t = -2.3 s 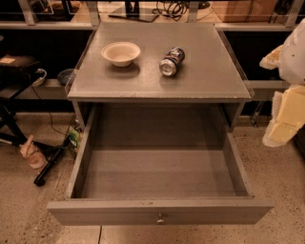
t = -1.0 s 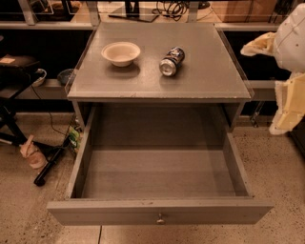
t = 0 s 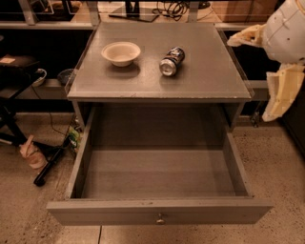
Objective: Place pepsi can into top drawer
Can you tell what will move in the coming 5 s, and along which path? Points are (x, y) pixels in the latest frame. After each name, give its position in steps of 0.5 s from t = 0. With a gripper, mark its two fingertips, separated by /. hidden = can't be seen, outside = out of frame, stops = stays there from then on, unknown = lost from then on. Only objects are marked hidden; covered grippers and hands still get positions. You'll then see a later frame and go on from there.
robot gripper with yellow fingers: (228, 43)/(264, 119) (217, 28)/(259, 98) (205, 10)/(251, 78) (206, 6)/(247, 74) (197, 3)/(234, 68) (183, 1)/(216, 59) (174, 0)/(207, 56) (168, 4)/(204, 58) (161, 7)/(200, 60) (155, 12)/(195, 63) (152, 20)/(190, 68)

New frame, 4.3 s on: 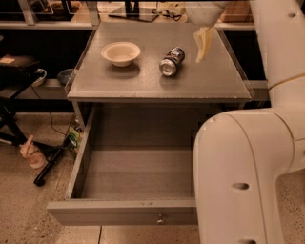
robot gripper with yellow fingers: (156, 10)/(197, 61) (153, 17)/(192, 66) (150, 25)/(186, 71) (148, 31)/(182, 75) (148, 33)/(182, 77) (148, 36)/(181, 78) (147, 40)/(181, 81) (148, 46)/(179, 81) (151, 52)/(172, 77) (153, 56)/(167, 75) (154, 58)/(168, 76)

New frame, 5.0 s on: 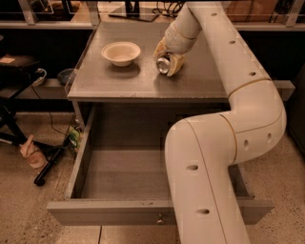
blue pepsi can: (167, 60) (165, 58) (164, 54) (163, 50) (166, 51) (170, 51) (169, 50) (169, 49) (174, 60) (179, 73) (181, 84)
robot gripper with yellow fingers: (154, 58)/(168, 76) (152, 55)/(166, 74) (150, 51)/(165, 70) (149, 47)/(166, 67) (154, 48)/(173, 68) (159, 49)/(179, 70) (158, 47)/(177, 68) (158, 46)/(177, 69) (163, 56)/(182, 81) (167, 68)/(183, 95) (168, 78)/(182, 107)

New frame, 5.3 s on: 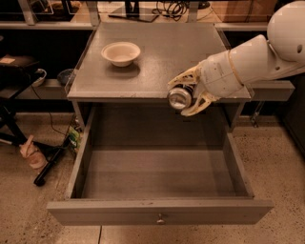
blue pepsi can: (182, 91) (179, 91) (187, 109) (193, 127) (189, 137) (185, 139) (182, 142) (181, 145) (180, 149) (178, 159) (178, 165)
robot gripper with yellow fingers: (168, 86)/(182, 113) (165, 85)/(179, 114) (172, 102)/(187, 132) (177, 120)/(191, 149) (174, 129)/(186, 157) (171, 133)/(182, 159) (168, 135)/(178, 160) (167, 139)/(177, 163) (165, 142)/(176, 166) (164, 151)/(174, 176) (164, 157)/(173, 181)

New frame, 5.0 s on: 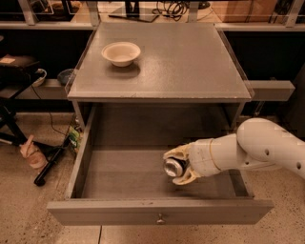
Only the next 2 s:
blue pepsi can: (178, 165) (179, 167) (178, 166) (178, 161) (176, 149)
robot gripper with yellow fingers: (164, 157)/(173, 181) (165, 159)/(174, 183) (164, 159)/(173, 183) (163, 154)/(173, 178) (162, 142)/(173, 166)

